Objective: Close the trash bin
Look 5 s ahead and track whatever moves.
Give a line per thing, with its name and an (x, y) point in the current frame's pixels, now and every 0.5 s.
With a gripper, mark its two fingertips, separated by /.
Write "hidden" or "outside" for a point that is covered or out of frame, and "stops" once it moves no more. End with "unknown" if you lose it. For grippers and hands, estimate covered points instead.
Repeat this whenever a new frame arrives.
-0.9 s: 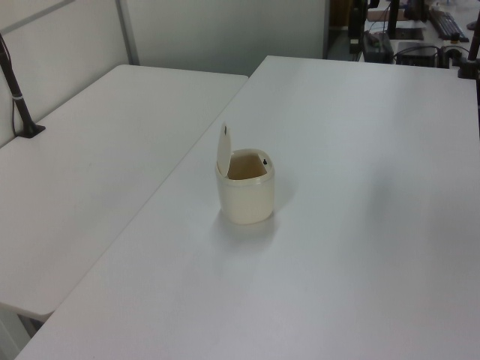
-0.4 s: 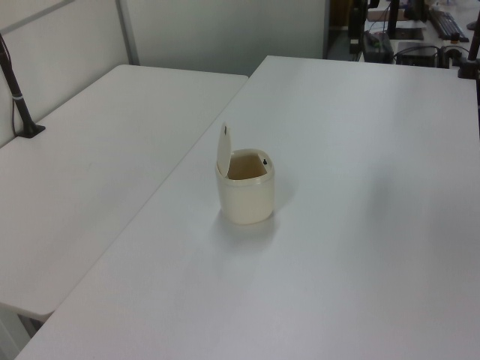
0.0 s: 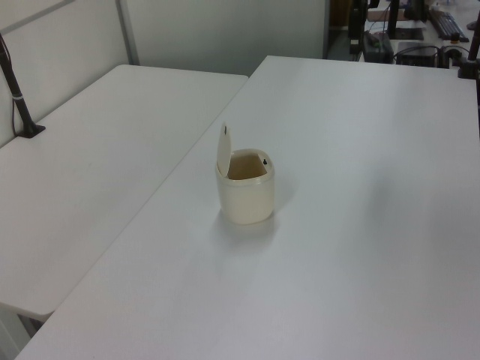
cream trash bin lid: (224, 151) (224, 151) (224, 151) (224, 151) (224, 151) (224, 151) (225, 151) (233, 154) (241, 161) (244, 164) (244, 164)
gripper: (360, 39)/(355, 54) (358, 51)/(357, 55) (341, 60)/(341, 61) (278, 80)/(278, 81) (234, 97)/(234, 97) (210, 114)/(210, 115) (212, 126)/(212, 127) (234, 137)/(235, 138) (246, 149)/(247, 150) (256, 159)/(256, 159) (255, 150)/(255, 151)

